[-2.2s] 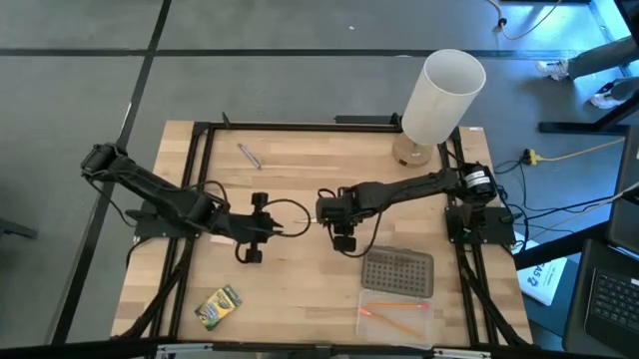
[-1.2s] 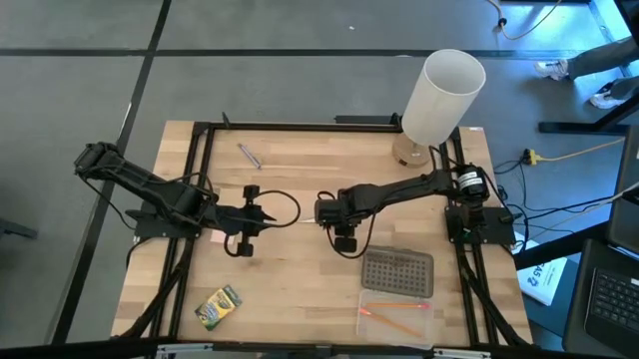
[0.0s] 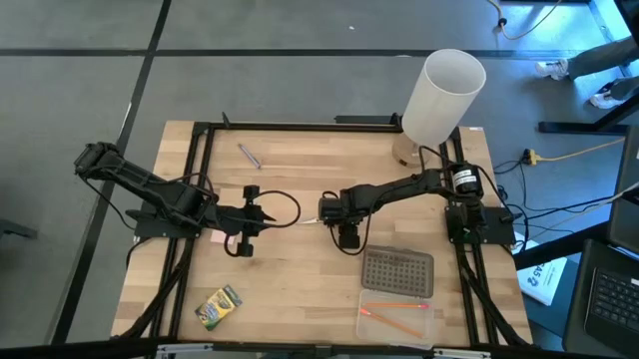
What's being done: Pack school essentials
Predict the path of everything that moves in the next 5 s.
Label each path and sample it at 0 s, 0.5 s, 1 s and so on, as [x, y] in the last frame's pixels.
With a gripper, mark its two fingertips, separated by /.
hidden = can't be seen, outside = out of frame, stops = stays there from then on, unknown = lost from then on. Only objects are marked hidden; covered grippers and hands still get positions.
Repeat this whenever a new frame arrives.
red-handled scissors: [329, 217] [330, 215] [329, 213] [329, 215] [335, 231] [342, 246] [363, 274] [389, 314] [390, 320] stops
robot's left gripper: [276, 221]/[275, 224] [276, 221]/[275, 224] [276, 221]/[275, 224] [276, 221]/[275, 224] [276, 221]/[276, 225] [273, 233]/[272, 236] [278, 247]/[276, 251] [280, 249]/[278, 253] [277, 257]/[276, 261] stops
robot's right gripper: [344, 229]/[344, 220] [344, 226]/[344, 224] [343, 226]/[344, 224] [338, 228]/[338, 227] [339, 236]/[339, 234] [353, 257]/[353, 254] [383, 297]/[383, 294] [404, 338]/[404, 335] [404, 343]/[404, 341] stops

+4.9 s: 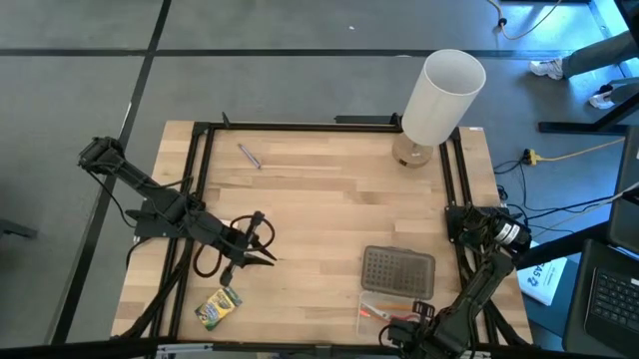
red-handled scissors: [391, 320] [391, 320] [391, 320] [395, 318] [396, 319] [398, 318] [398, 318] [398, 318] [398, 318] [398, 315] [398, 302]
clear pencil case with gray lid: [397, 297] [397, 297] [396, 297] [396, 297] [396, 297] [396, 297] [396, 297] [396, 297] [396, 297] [396, 295] [394, 281]
orange pencil: [395, 305] [395, 305] [395, 305] [395, 305] [395, 305] [395, 305] hidden hidden hidden [395, 303] [395, 290]
orange pencil: [391, 323] [391, 323] [391, 323] [391, 323] [391, 323] [391, 323] [391, 323] [391, 323] [391, 323] [391, 321] [391, 308]
robot's left gripper: [276, 261]/[274, 264] [276, 261]/[274, 264] [276, 261]/[274, 264] [276, 261]/[274, 264] [276, 261]/[274, 264] [276, 261]/[274, 264] [279, 253]/[278, 256] [284, 235]/[283, 239] [280, 234]/[278, 237] [267, 226]/[265, 229] [263, 223]/[262, 227]
robot's right gripper: [408, 342]/[409, 340] [409, 343]/[409, 340] [410, 345]/[410, 342] [411, 341]/[412, 338] [412, 342]/[412, 339] [408, 338]/[410, 331] [404, 335]/[406, 325] [390, 289]/[393, 279] [372, 263]/[373, 256] [372, 264]/[373, 258] [374, 259]/[376, 253]

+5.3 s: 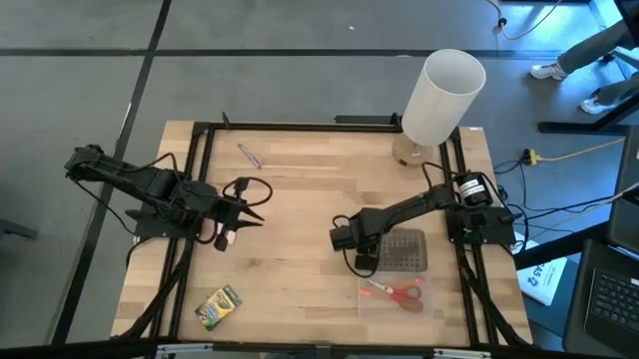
red-handled scissors: [398, 294] [392, 281] [386, 268] [381, 257] stops
clear pencil case with gray lid: [393, 273] [388, 260] [382, 248] [377, 237] stops
orange pencil: [394, 282] [388, 269] [382, 257] [376, 246] [376, 246] hidden hidden hidden [376, 246] stops
orange pencil: [390, 300] [384, 287] [378, 273] [373, 262] stops
robot's left gripper: [264, 220]/[263, 224] [264, 215]/[263, 218] [263, 213]/[262, 217] [243, 232]/[242, 236] [223, 258]/[221, 261] [210, 279]/[208, 282] [211, 286]/[210, 289] [211, 286]/[210, 289] [214, 296]/[214, 297] [211, 297]/[211, 298] [210, 290]/[212, 309]
robot's right gripper: [367, 245]/[367, 239] [356, 216]/[357, 210] [345, 213]/[346, 206] [321, 238]/[321, 230] [310, 272]/[310, 264] [306, 282]/[306, 274] [308, 287]/[308, 279] [310, 289]/[310, 286] stops

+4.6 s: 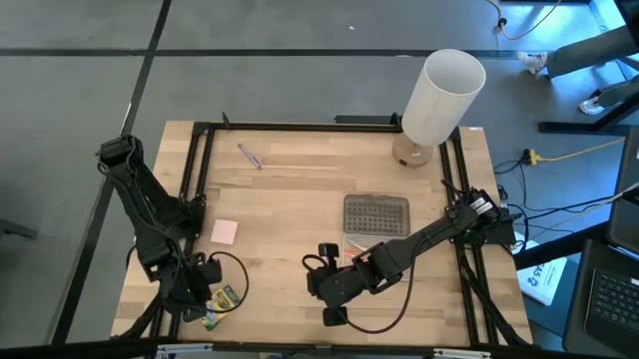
robot's left gripper: [211, 296]/[211, 299] [210, 287]/[212, 312] [214, 291]/[218, 317] [218, 292]/[222, 318] [211, 283]/[220, 309] [210, 286]/[221, 310] [210, 287]/[221, 311] [212, 285]/[223, 309] [213, 284]/[224, 309] [212, 287]/[223, 309] [217, 288]/[224, 305]

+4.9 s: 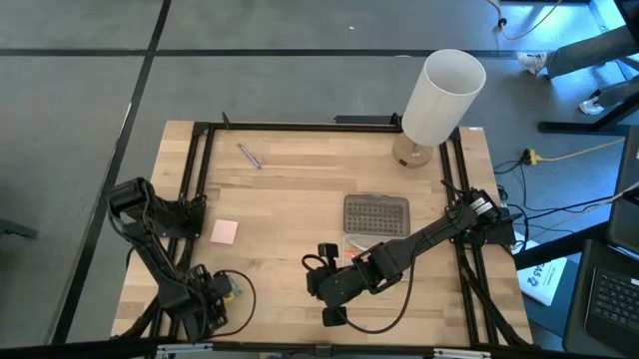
red-handled scissors: [381, 257] [381, 257] [381, 257] hidden [381, 257] [381, 257] [380, 257] [365, 259] [358, 259] stops
clear pencil case with gray lid: [377, 237] [377, 237] [377, 237] [377, 237] [377, 237] [377, 237] [376, 237] [363, 239] [355, 239] stops
yellow and green crayon box: [219, 296] [231, 292] [257, 270] [263, 257] [272, 240] [277, 226] [277, 226] [277, 226] [286, 233] [301, 242] [322, 252]
orange pencil: [376, 246] [376, 246] [376, 246] hidden [376, 246] [376, 246] [375, 247] [361, 249] [354, 249] stops
orange pencil: [373, 262] [373, 262] [373, 262] hidden [373, 262] [373, 262] [372, 262] [358, 265] [352, 265] stops
robot's left gripper: [215, 288]/[222, 305] [229, 285]/[232, 304] [256, 263]/[257, 283] [262, 251]/[262, 270] [271, 235]/[271, 254] [275, 222]/[277, 241] [275, 222]/[277, 240] [275, 223]/[276, 241] [277, 223]/[277, 242] [305, 232]/[303, 252] [329, 248]/[325, 268]
robot's right gripper: [309, 289]/[309, 286] [309, 289]/[309, 286] [311, 286]/[310, 283] [353, 254]/[354, 251] [394, 229]/[395, 227] [416, 234]/[418, 233] [412, 235]/[414, 234] [397, 242]/[399, 241] [380, 236]/[382, 235] [378, 224]/[380, 223] [376, 233]/[378, 231]

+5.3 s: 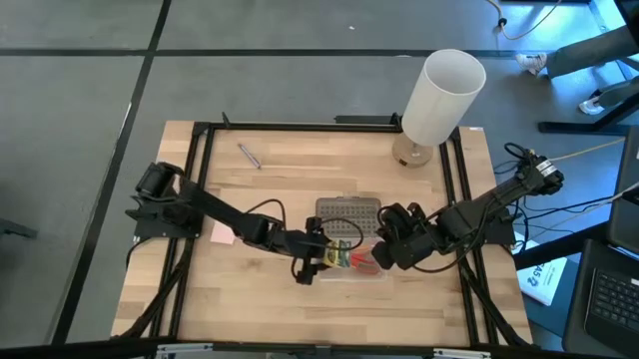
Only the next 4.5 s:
robot's left gripper: [335, 246]/[332, 266] [336, 246]/[333, 265] [335, 246]/[332, 265] [335, 247]/[332, 265] [335, 247]/[332, 266] [334, 242]/[331, 268] [325, 228]/[322, 256] [272, 194]/[279, 218] [251, 154]/[263, 174] [247, 147]/[256, 166]
robot's right gripper: [377, 233]/[378, 232] [377, 234]/[378, 232] [377, 234]/[378, 232] [376, 234]/[378, 233] [375, 236]/[377, 234] [375, 236]/[376, 234] [375, 236]/[376, 234] [369, 242]/[370, 240] [360, 256]/[360, 253] [358, 256]/[358, 253]

